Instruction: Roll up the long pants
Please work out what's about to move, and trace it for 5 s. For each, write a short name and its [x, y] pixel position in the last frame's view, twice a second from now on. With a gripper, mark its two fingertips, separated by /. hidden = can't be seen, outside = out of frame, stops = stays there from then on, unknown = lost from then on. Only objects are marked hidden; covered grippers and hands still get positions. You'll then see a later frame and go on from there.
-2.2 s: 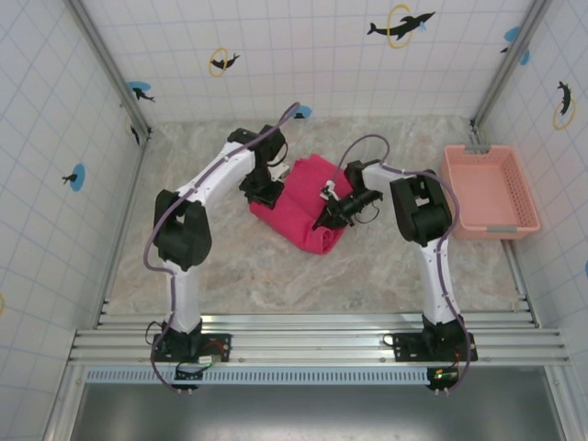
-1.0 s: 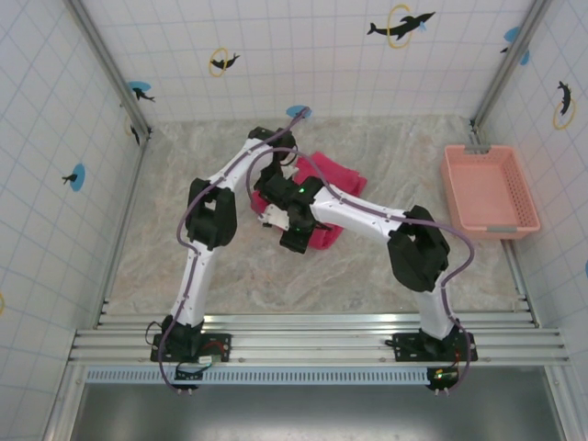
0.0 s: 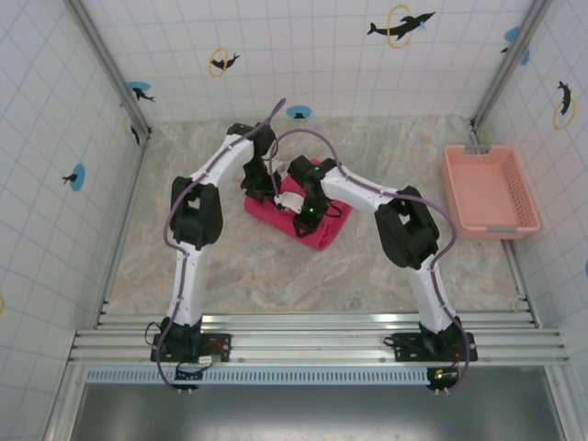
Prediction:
magenta long pants: [302, 202] [307, 211] [313, 216] [322, 214] [323, 215] [318, 216] [310, 215] [308, 216] [294, 220] [280, 224] [285, 211]
robot's left gripper: [264, 203]/[276, 205] [239, 183]/[256, 185] [254, 190]/[270, 193] [272, 186]/[288, 189] [311, 197]/[325, 201] [310, 204]/[323, 207] [299, 202]/[313, 204] [298, 203]/[312, 205] [293, 202]/[307, 205] [260, 196]/[287, 198] [237, 184]/[266, 188]
robot's right gripper: [300, 236]/[303, 231] [286, 236]/[288, 237] [314, 228]/[314, 230] [322, 224]/[321, 226] [322, 222]/[322, 225] [347, 217]/[359, 219] [316, 235]/[333, 209] [302, 251]/[315, 223] [307, 232]/[312, 222] [286, 242]/[290, 236] [289, 216]/[293, 218]

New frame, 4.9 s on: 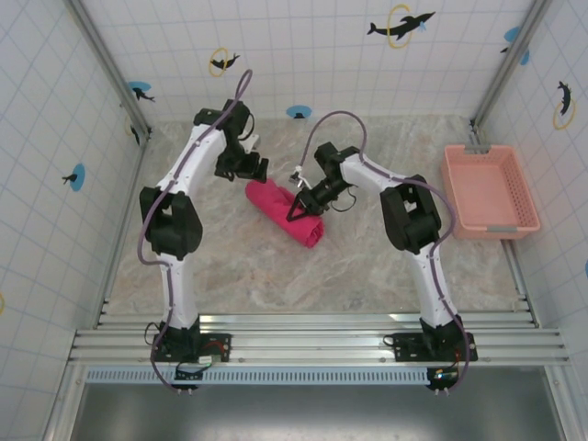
magenta long pants: [285, 211] [287, 211] [289, 210] [294, 207] [300, 205] [302, 202] [306, 202] [309, 202] [306, 203] [305, 197] [316, 163]
robot's left gripper: [235, 179]/[264, 182] [250, 188]/[279, 195] [255, 192]/[283, 201] [245, 190]/[275, 199] [264, 197]/[293, 203] [265, 199]/[294, 205] [265, 205]/[293, 211] [266, 206]/[294, 212] [266, 206]/[294, 213] [262, 208]/[290, 214] [246, 180]/[275, 182]
robot's right gripper: [288, 220]/[293, 220] [288, 214]/[293, 217] [290, 212]/[294, 216] [294, 208]/[298, 213] [297, 206]/[300, 211] [299, 204]/[303, 211] [302, 200]/[319, 209] [335, 196]/[355, 206] [311, 204]/[327, 214] [307, 219]/[311, 221] [316, 181]/[321, 182]

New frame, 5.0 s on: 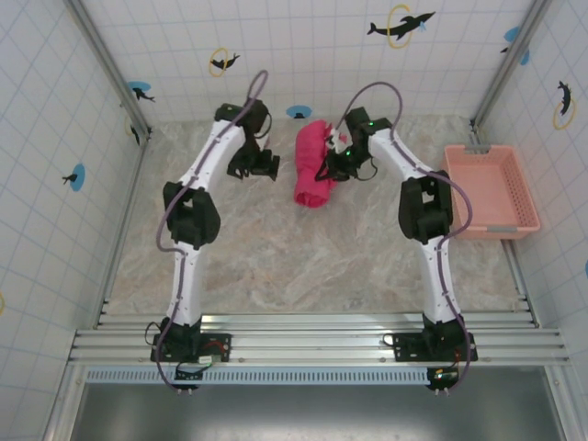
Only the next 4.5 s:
magenta long pants: [316, 163] [408, 148] [486, 142] [504, 166] [497, 181] [496, 183] stops
robot's left gripper: [245, 179]/[275, 181] [232, 170]/[262, 168] [229, 183]/[258, 180] [226, 192]/[256, 190] [223, 194]/[253, 191] [219, 192]/[249, 190] [194, 198]/[224, 205] [208, 197]/[236, 207] [211, 193]/[237, 205] [206, 200]/[235, 210]
robot's right gripper: [316, 179]/[322, 181] [408, 130]/[414, 133] [474, 173]/[484, 175] [497, 183]/[507, 185] [488, 195]/[497, 196] [483, 191]/[515, 193] [442, 192]/[480, 192] [399, 203]/[433, 200] [396, 211]/[428, 206] [394, 203]/[426, 199]

